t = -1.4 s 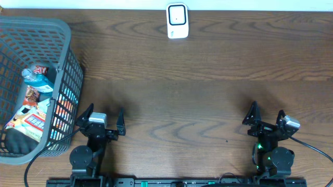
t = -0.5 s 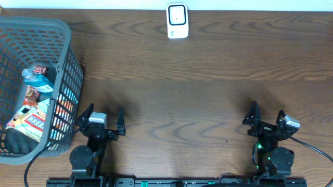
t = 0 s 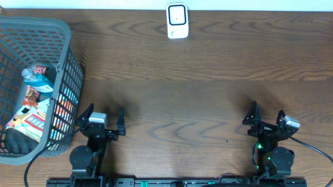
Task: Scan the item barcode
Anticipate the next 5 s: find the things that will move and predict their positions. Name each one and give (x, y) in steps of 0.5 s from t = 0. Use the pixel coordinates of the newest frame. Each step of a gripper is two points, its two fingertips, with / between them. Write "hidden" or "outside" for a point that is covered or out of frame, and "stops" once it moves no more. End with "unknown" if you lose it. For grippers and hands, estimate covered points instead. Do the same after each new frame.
robot's left gripper: (94, 104)/(121, 108) (94, 104)/(121, 108) (94, 104)/(121, 108) (94, 104)/(121, 108) (102, 104)/(128, 111) (102, 97)/(129, 107) (98, 74)/(127, 79) (86, 68)/(115, 65) (24, 59)/(57, 39) (1, 81)/(23, 55) (19, 89)/(35, 66)

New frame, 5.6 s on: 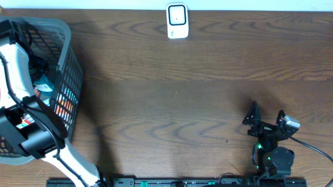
blue mouthwash bottle: (38, 82) (40, 85) (44, 71) (84, 46) (159, 71) (179, 84) (177, 83) (175, 81) stops
robot's left gripper: (31, 88)/(40, 75) (32, 85)/(37, 78) outside (60, 50)/(66, 40) (159, 62)/(169, 60) (174, 79)/(183, 81) (173, 74)/(181, 77) (169, 73)/(183, 77) (162, 72)/(186, 78) (53, 34)/(94, 23) (1, 106)/(17, 77)

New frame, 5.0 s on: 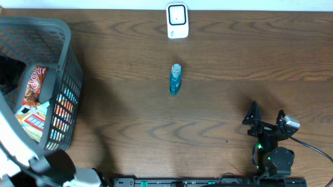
small orange and white pack: (63, 108) (63, 108) (63, 108) hidden hidden hidden (147, 62) (189, 84) hidden hidden (202, 112)
robot's left gripper: (1, 106)/(17, 77) (38, 121)/(50, 96) (59, 127)/(67, 104) (63, 123)/(68, 107) (63, 113)/(64, 109) (26, 86)/(27, 82) (95, 70)/(97, 67) (207, 85)/(210, 85) (205, 110)/(210, 111) (193, 101)/(212, 108) (161, 69)/(195, 76)

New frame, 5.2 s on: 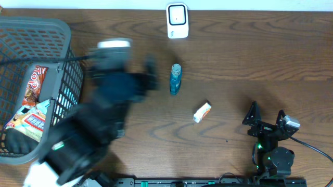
light teal wipes packet: (54, 103) (54, 103) (54, 103) (54, 103) (54, 103) (53, 100) (42, 82) (68, 76) (144, 100) (175, 111) (181, 116)
robot's left gripper: (98, 58)/(136, 53) outside/(18, 73) (30, 115)/(43, 89) (36, 118)/(49, 97) (43, 120)/(55, 104) (51, 111)/(51, 110) (19, 88)/(20, 87) (70, 79)/(71, 78) (141, 100)/(142, 100) (169, 111)/(170, 111) (156, 117)/(175, 116)

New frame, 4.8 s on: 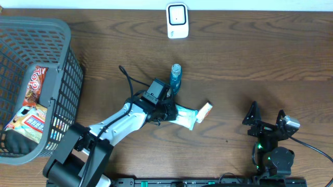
yellow and white snack bag: (34, 124) (34, 124) (34, 124) (34, 124) (34, 124) (34, 123) (32, 122) (25, 105) (59, 83) (100, 78) (146, 83)
red candy bar: (35, 86) (35, 86) (35, 86) (35, 86) (35, 86) (36, 86) (42, 86) stops
robot's left gripper: (167, 113)/(178, 113) (141, 92)/(167, 91) (30, 81)/(60, 57) (4, 125)/(16, 95) (23, 145)/(33, 119) (33, 144)/(42, 122) (41, 130)/(41, 128) outside (22, 70)/(23, 68) (116, 90)/(118, 89) (141, 83)/(143, 83)

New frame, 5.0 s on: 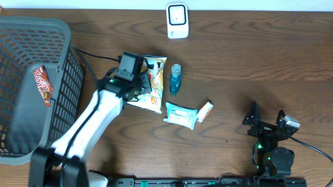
yellow and white snack bag: (146, 83) (147, 92) stops
red candy bar: (44, 86) (44, 86) (44, 86) (44, 86) (44, 86) (44, 86) (40, 86) (56, 73) (114, 42) (187, 42) (222, 70)
robot's left gripper: (141, 83)/(143, 83) (135, 94)/(153, 88) (75, 44)/(106, 31) outside/(10, 50) (19, 91)/(42, 75) (29, 95)/(51, 80) (48, 90)/(49, 90) (3, 67)/(4, 66) (91, 36)/(93, 36) (201, 45)/(202, 45) (230, 73)/(231, 74)

